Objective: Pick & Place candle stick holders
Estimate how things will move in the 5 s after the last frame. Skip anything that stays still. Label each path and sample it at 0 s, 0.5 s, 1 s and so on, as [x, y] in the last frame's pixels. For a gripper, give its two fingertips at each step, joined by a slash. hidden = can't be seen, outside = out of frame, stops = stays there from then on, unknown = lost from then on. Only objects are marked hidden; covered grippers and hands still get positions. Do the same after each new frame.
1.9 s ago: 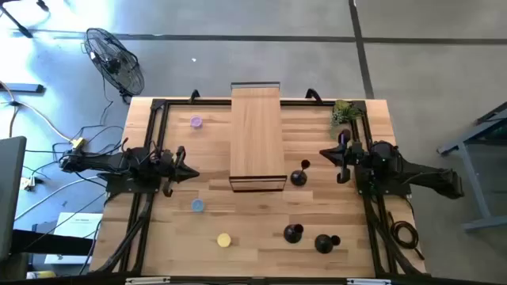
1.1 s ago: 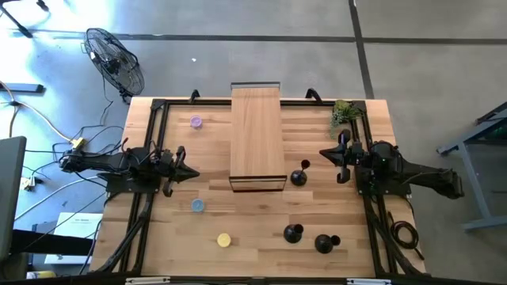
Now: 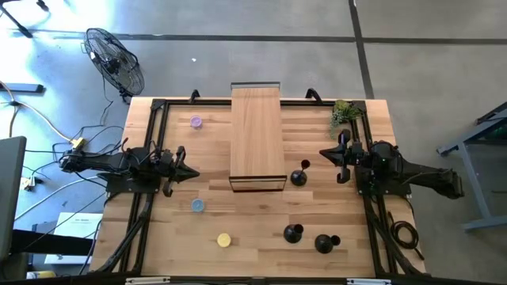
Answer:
robot's left gripper: [199, 175]/[199, 175] [200, 171]/[200, 171] [200, 170]/[200, 170] [201, 163]/[201, 163] [201, 161]/[201, 161] [201, 160]/[201, 160] [200, 156]/[200, 156] [191, 142]/[191, 146] [172, 119]/[171, 127] [167, 100]/[173, 111] [159, 97]/[165, 110]
robot's right gripper: [319, 152]/[319, 152] [319, 152]/[319, 152] [319, 152]/[319, 152] [319, 152]/[319, 152] [320, 151]/[320, 151] [322, 149]/[322, 149] [321, 147]/[321, 146] [323, 148]/[322, 139] [328, 144]/[327, 135] [335, 141]/[334, 131] [343, 139]/[343, 128]

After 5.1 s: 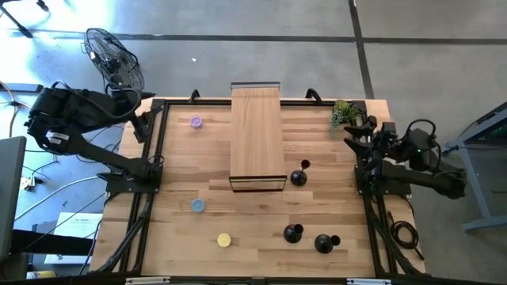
robot's left gripper: [157, 94]/[164, 106] [157, 95]/[164, 107] [162, 103]/[167, 116] [159, 96]/[167, 115] [160, 99]/[169, 124] [166, 97]/[180, 119] [158, 77]/[177, 96] [162, 66]/[183, 76] [175, 72]/[194, 77] [172, 103]/[190, 108] [181, 108]/[197, 114]

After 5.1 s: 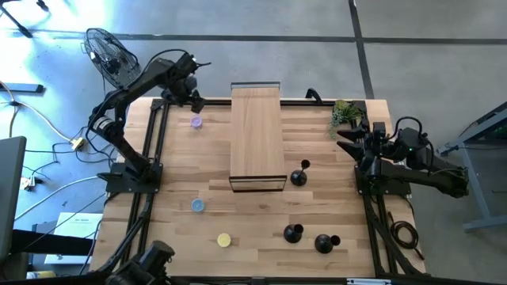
purple candle: [196, 122] [196, 122] [196, 122] [196, 122] [196, 122] [196, 122] [196, 122] [196, 122] [196, 123] [195, 125] [186, 128]
robot's left gripper: [182, 106]/[198, 112] [183, 112]/[198, 118] [189, 112]/[204, 119] [186, 118]/[201, 125] [189, 118]/[203, 125] [188, 117]/[203, 125] [188, 121]/[202, 128] [189, 120]/[203, 127] [191, 121]/[202, 126] [191, 124]/[199, 128] [180, 127]/[188, 132]

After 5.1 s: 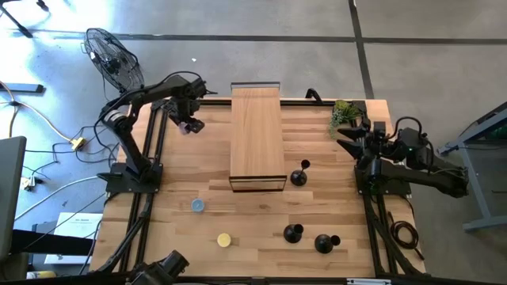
purple candle: [185, 128] hidden hidden [206, 131] [212, 139] [228, 141] [244, 143] [251, 144] [254, 145] [258, 145] [260, 145]
robot's left gripper: [179, 126]/[187, 132] [182, 125]/[189, 132] [192, 120]/[198, 129] [201, 130]/[206, 139] [204, 135]/[209, 145] [224, 133]/[228, 144] [242, 139]/[244, 150] [248, 139]/[250, 150] [252, 140]/[253, 151] [257, 142]/[259, 153] [258, 142]/[259, 153]
robot's right gripper: [336, 140]/[337, 130] [335, 140]/[335, 129] [313, 140]/[313, 129] [295, 136]/[299, 121] [279, 148]/[280, 130] [275, 146]/[275, 128] [266, 152]/[266, 135] [262, 151]/[262, 135] [262, 153]/[262, 137] [262, 155]/[263, 138] [260, 156]/[260, 140]

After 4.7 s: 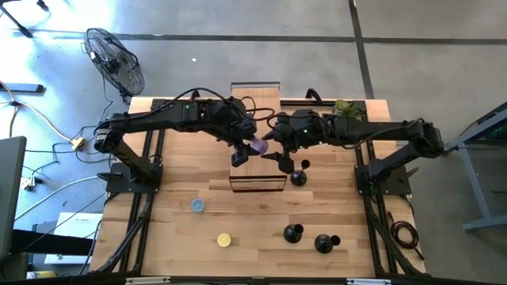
purple candle: [260, 146] [261, 145] [261, 146] [261, 146] [261, 146] [261, 146] [262, 146] [264, 146] [268, 143] [291, 124] [323, 99]
robot's left gripper: [257, 142]/[259, 153] [260, 141]/[261, 153] [260, 142]/[261, 153] [259, 143]/[260, 154] [260, 142]/[261, 153] [260, 142]/[261, 154] [260, 142]/[261, 154] [261, 138]/[262, 153] [247, 112]/[251, 129] [239, 114]/[243, 130] [231, 113]/[234, 129]
robot's right gripper: [261, 156]/[261, 140] [259, 156]/[259, 140] [258, 158]/[258, 142] [259, 156]/[259, 140] [258, 160]/[258, 144] [258, 157]/[257, 144] [258, 157]/[258, 145] [260, 158]/[259, 146] [264, 152]/[264, 140] [279, 137]/[280, 124] [312, 109]/[314, 95]

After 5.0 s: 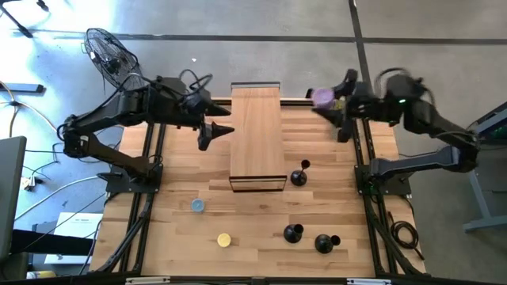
purple candle: [323, 99] [323, 63] [311, 32] [283, 29] [270, 45] [271, 63] [272, 81] [272, 91] [272, 97] [273, 101] [273, 101]
robot's left gripper: [231, 113]/[234, 129] [200, 89]/[206, 104] [190, 94]/[196, 107] [189, 93]/[196, 106] [187, 89]/[195, 103] stops
robot's right gripper: [312, 109]/[314, 95] [317, 76]/[319, 59] [301, 50]/[295, 33] [270, 38]/[268, 25] [262, 59]/[257, 50] [268, 73]/[264, 64] [267, 89]/[265, 82] [267, 101]/[266, 94] [265, 106]/[266, 98] stops

